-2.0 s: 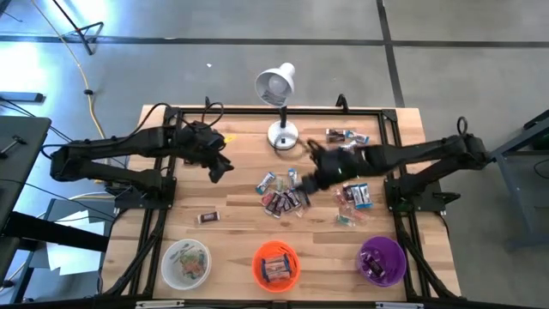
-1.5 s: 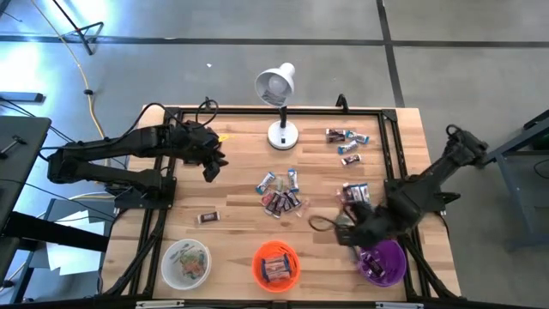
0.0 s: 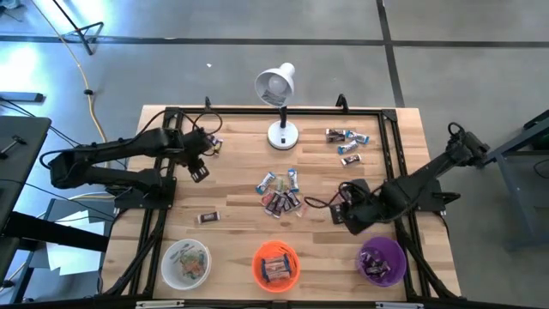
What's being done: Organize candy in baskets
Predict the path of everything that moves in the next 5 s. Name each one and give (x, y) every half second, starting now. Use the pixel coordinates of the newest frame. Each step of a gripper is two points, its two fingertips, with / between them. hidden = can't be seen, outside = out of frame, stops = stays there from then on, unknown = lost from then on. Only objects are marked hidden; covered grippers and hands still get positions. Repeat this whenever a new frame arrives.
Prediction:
brown wrapped candy bar: hidden hidden hidden hidden hidden (197, 160) (228, 149) (247, 139) (254, 136) (259, 136) (263, 136)
robot's left gripper: (197, 159)/(201, 165) (204, 163)/(206, 169) (193, 155)/(195, 162) (193, 154)/(195, 160) (187, 161)/(189, 167) (192, 163)/(192, 164) (225, 158)/(225, 158) (246, 134)/(246, 134) (261, 143)/(261, 143) (261, 137)/(261, 137) (261, 135)/(261, 135)
robot's right gripper: (340, 213)/(348, 211) (338, 210)/(346, 207) (337, 206)/(344, 204) (335, 204)/(343, 202) (334, 203)/(341, 201) (332, 198)/(340, 196) (302, 173)/(308, 171) (266, 149)/(271, 145) (263, 144)/(268, 140) (263, 145)/(268, 141) (266, 141)/(271, 137)

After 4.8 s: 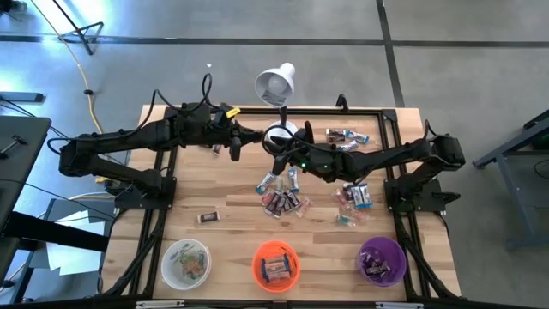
brown wrapped candy bar: (262, 136) (264, 136) (266, 134) (267, 131) (267, 131) (269, 133) (273, 136) (290, 145) (306, 154) hidden hidden
robot's left gripper: (261, 135)/(261, 135) (263, 136)/(263, 136) (264, 132)/(264, 132) (265, 129)/(265, 129) (266, 131)/(266, 131) (271, 133)/(271, 133) (271, 135)/(271, 135) (267, 147)/(267, 151) (238, 148)/(238, 153) (212, 146)/(215, 151) (209, 144)/(212, 149)
robot's right gripper: (265, 142)/(270, 138) (266, 140)/(271, 136) (266, 139)/(271, 135) (265, 137)/(270, 134) (264, 137)/(269, 133) (263, 136)/(267, 132) (264, 138)/(264, 138) (264, 145)/(264, 145) (305, 166)/(305, 166) (361, 235)/(361, 235) (384, 265)/(387, 265)

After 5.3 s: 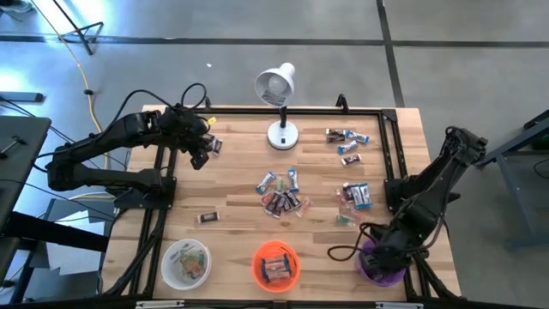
brown wrapped candy bar: (208, 217) (208, 217) (208, 217) (208, 217) (208, 217) hidden hidden hidden (281, 163) (284, 155) (287, 150)
robot's left gripper: (209, 144)/(212, 149) (191, 133)/(194, 138) (194, 185)/(196, 189) (205, 210)/(208, 214) (211, 217)/(212, 223) (217, 208)/(218, 211) (233, 208)/(233, 208) (267, 165)/(267, 165) (285, 167)/(285, 167) (285, 155)/(285, 155) (286, 150)/(286, 150)
robot's right gripper: (385, 275)/(394, 273) (344, 228)/(351, 227) (343, 220)/(349, 217) (347, 217)/(354, 214) (350, 219)/(356, 215) (350, 219)/(356, 215) (345, 209)/(350, 204) (304, 167)/(309, 164) (289, 163)/(293, 158) stops

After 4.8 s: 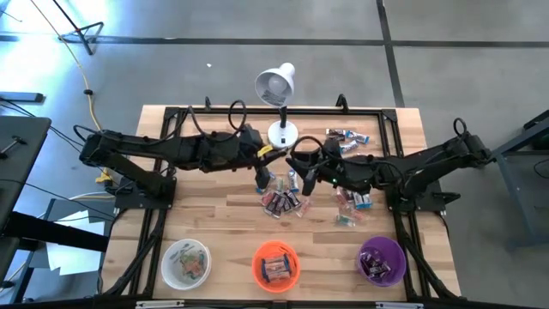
robot's right gripper: (287, 160)/(291, 154) (287, 159)/(291, 154) (288, 156)/(293, 150) (288, 156)/(292, 149) (287, 156)/(291, 149) (289, 155)/(293, 148) (296, 149)/(302, 141) (294, 159)/(299, 151) (294, 159)/(299, 151) (291, 160)/(295, 151) (286, 157)/(289, 149)

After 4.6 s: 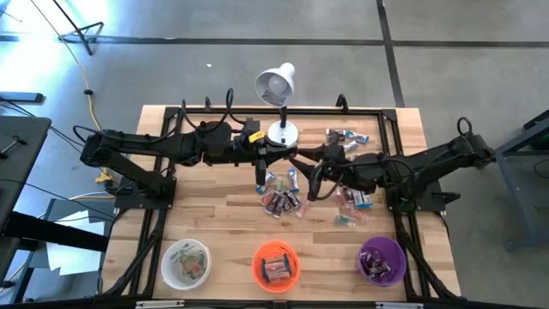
brown wrapped candy bar: (294, 152) (294, 151) (294, 152) (301, 158) (322, 176) (342, 195) hidden hidden (370, 263) stops
robot's left gripper: (293, 150)/(293, 150) (293, 149)/(293, 149) (293, 150)/(293, 150) (291, 152)/(292, 154) (274, 146)/(275, 152) (240, 152)/(242, 157) (233, 149)/(236, 155) (218, 150)/(220, 155) (213, 145)/(216, 149) (212, 144)/(216, 146) (213, 151)/(217, 153)
robot's right gripper: (291, 158)/(295, 150) (285, 158)/(288, 150) (283, 157)/(283, 156) (283, 159)/(283, 158) (299, 159)/(300, 159) (353, 225)/(353, 224) (383, 260)/(386, 259) (375, 266)/(385, 262) (365, 241)/(374, 236) (357, 230)/(366, 226) (353, 226)/(362, 221)

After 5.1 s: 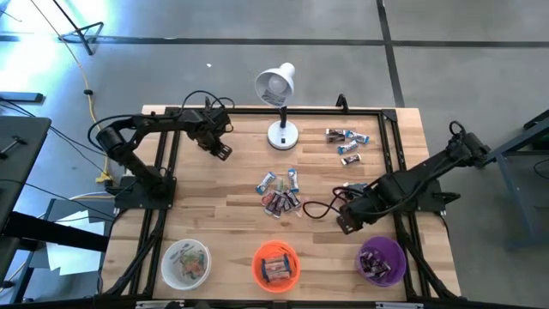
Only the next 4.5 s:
brown wrapped candy bar: hidden hidden hidden hidden (246, 144) (256, 144) (261, 145) (264, 149) (268, 150) (271, 150)
robot's left gripper: (213, 150)/(217, 153) (218, 148)/(222, 151) (217, 148)/(221, 150) (222, 148)/(222, 148) (240, 146)/(240, 146) (254, 147)/(254, 147) (261, 146)/(261, 146) (264, 150)/(264, 150) (272, 155)/(272, 155) (273, 154)/(273, 154)
robot's right gripper: (353, 225)/(362, 221) (347, 222)/(355, 217) (346, 221)/(354, 216) (344, 214)/(352, 209) (311, 175)/(319, 171) (279, 146)/(285, 142) (264, 150)/(270, 147) stops

